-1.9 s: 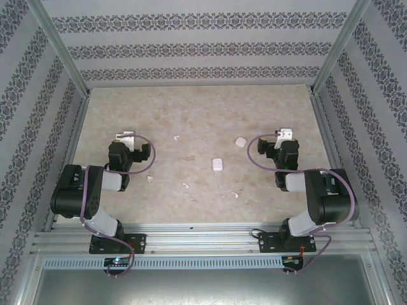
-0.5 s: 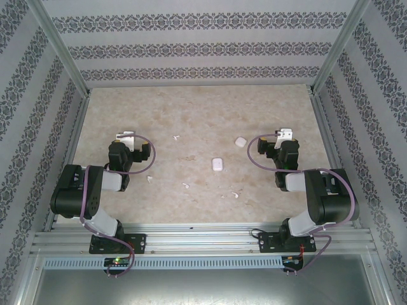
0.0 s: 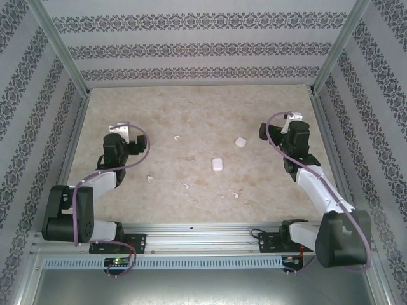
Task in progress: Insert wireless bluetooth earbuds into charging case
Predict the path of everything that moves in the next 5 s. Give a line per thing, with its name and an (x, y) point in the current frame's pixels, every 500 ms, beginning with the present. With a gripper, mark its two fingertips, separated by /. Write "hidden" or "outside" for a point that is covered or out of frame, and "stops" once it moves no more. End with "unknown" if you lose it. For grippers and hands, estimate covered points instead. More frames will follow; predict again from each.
white earbud charging case: (218, 165) (218, 165) (218, 165) (216, 163) (210, 157) (205, 150) (203, 150) (205, 152) (207, 153) (207, 153) (198, 142)
robot's left gripper: (120, 134)/(141, 133) (129, 136)/(150, 133) (138, 153)/(157, 146) (149, 152)/(164, 147) (153, 154)/(166, 149) (167, 146)/(176, 143) (192, 150)/(199, 151) (202, 151)/(207, 151) (206, 149)/(209, 150) (207, 153)/(208, 153) (193, 141)/(194, 141)
robot's right gripper: (264, 124)/(285, 128) (226, 165)/(245, 166) (213, 166)/(229, 164) (211, 168)/(224, 166) (212, 168)/(219, 165) (205, 155)/(211, 150) (203, 157)/(208, 151) (204, 159)/(209, 153) (206, 161)/(211, 155) (206, 160)/(212, 153) (214, 136)/(223, 130)

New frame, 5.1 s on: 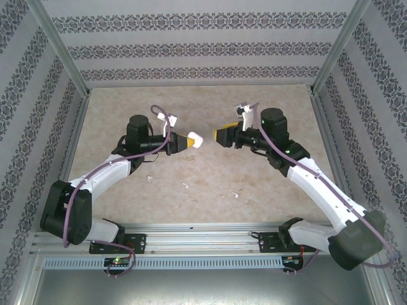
white earbud charging case: (195, 140) (195, 133) (194, 131) (193, 131) (195, 139) (194, 140) (191, 142) (188, 144) (174, 145) (157, 145) (138, 150)
robot's left gripper: (193, 140)/(194, 140) (194, 133)/(195, 134) (193, 132)/(193, 132) (191, 131)/(192, 134) (192, 136)/(192, 138) (191, 138)/(192, 141) (189, 141)/(189, 143) (184, 146)/(185, 148) (170, 146)/(172, 148) (154, 148)/(157, 149) (142, 156)/(145, 157)
robot's right gripper: (212, 133)/(221, 128) (198, 134)/(203, 133) (194, 130)/(196, 129) (192, 131)/(193, 130) (196, 136)/(197, 135) (195, 137)/(197, 136) (193, 139)/(195, 137) (193, 131)/(197, 129) (196, 129)/(203, 129) (167, 126)/(176, 125) (157, 146)/(164, 145)

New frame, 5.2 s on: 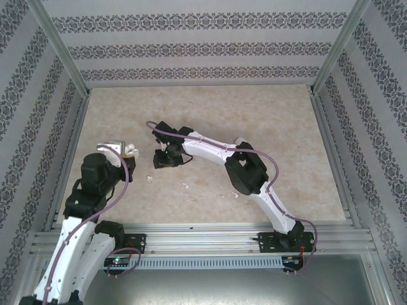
white earbud charging case: (130, 152) (125, 155) (120, 158) (121, 159) (121, 160) (127, 164) (148, 165) (167, 156) (176, 151) (185, 146) (185, 146)
robot's left gripper: (129, 156)/(132, 156) (119, 162)/(123, 161) (119, 163)/(123, 163) (120, 164)/(123, 164) (120, 165)/(124, 165) (126, 169)/(130, 169) (147, 168)/(149, 169) (165, 159)/(167, 161) (185, 156)/(186, 158) (185, 147)/(187, 150) (183, 148)/(185, 151)
robot's right gripper: (158, 166)/(165, 165) (149, 173)/(158, 173) (141, 174)/(151, 173) (145, 176)/(153, 175) (144, 180)/(152, 178) (147, 178)/(152, 177) (179, 165)/(183, 164) (189, 145)/(193, 145) (194, 138)/(199, 136) (187, 142)/(191, 140) (180, 144)/(184, 142)

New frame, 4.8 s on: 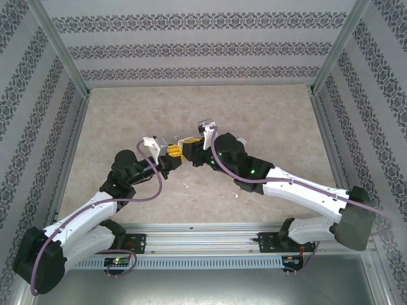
white earbud charging case: (186, 146) (184, 147) (184, 148) (184, 149) (184, 149) (184, 149) (184, 150) hidden (172, 147) (157, 149) (157, 153)
white wireless earbud: hidden hidden hidden hidden hidden hidden hidden hidden (174, 147) (160, 149) (160, 153)
robot's left gripper: (184, 149)/(186, 151) (182, 149)/(184, 151) (182, 151)/(184, 153) (182, 151)/(184, 154) (182, 151)/(183, 154) (182, 152)/(184, 155) (182, 153)/(184, 155) (182, 153)/(184, 156) (171, 150)/(173, 152) (155, 153)/(158, 154) (155, 157)/(158, 158)
robot's right gripper: (181, 144)/(185, 142) (178, 144)/(182, 143) (178, 149)/(181, 147) (177, 152)/(183, 148) (175, 151)/(186, 146) (179, 145)/(190, 141) (178, 151)/(181, 150) (174, 149)/(179, 148) (178, 140)/(184, 139) (165, 124)/(173, 123) (164, 136)/(173, 134)

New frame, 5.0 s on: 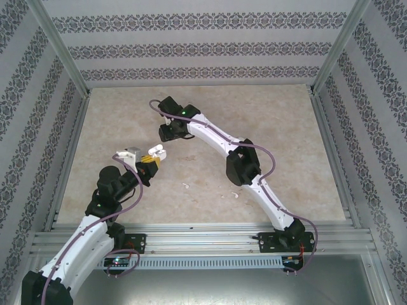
white earbud charging case: (157, 153) (158, 154) (159, 155) (160, 155) (164, 158) (169, 157) (171, 158) stops
white wireless earbud: (160, 152) (161, 153) (162, 154) (163, 155) (167, 158) (171, 157) (173, 158) stops
robot's left gripper: (155, 157)/(158, 158) (156, 158)/(158, 159) (157, 158)/(159, 159) (158, 159)/(160, 160) (163, 161)/(165, 162) (167, 159)/(169, 160) (169, 161)/(171, 162) stops
robot's right gripper: (164, 136)/(173, 134) (167, 137)/(175, 135) (171, 138)/(176, 137) (182, 141)/(184, 140) (213, 163)/(218, 163) (203, 158)/(210, 158) (212, 151)/(220, 150) (211, 159)/(219, 159) (211, 160)/(218, 161) (210, 163)/(219, 165) (210, 160)/(217, 161)

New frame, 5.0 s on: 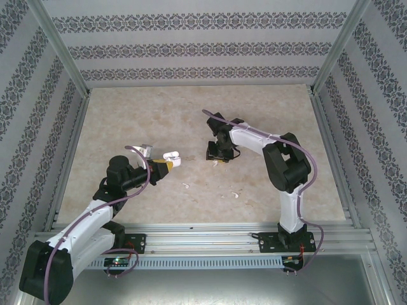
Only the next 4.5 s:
white earbud charging case: (172, 159) (172, 159) (173, 159) (184, 161) (188, 162) (187, 161) (188, 159) hidden hidden hidden
white wireless earbud: (174, 159) (174, 159) (176, 159) (186, 161) (190, 162) (189, 161) hidden hidden hidden hidden
robot's left gripper: (170, 162)/(171, 163) (170, 162)/(172, 163) (171, 162)/(172, 163) (181, 163)/(182, 165) (184, 163)/(185, 165) stops
robot's right gripper: (209, 160)/(217, 161) (208, 162)/(214, 162) (208, 159)/(212, 158) (207, 145)/(210, 143) (201, 148)/(203, 146) (193, 153)/(195, 150) (192, 156)/(195, 153) (190, 160)/(193, 155) (189, 163)/(194, 154) (185, 165)/(191, 155)

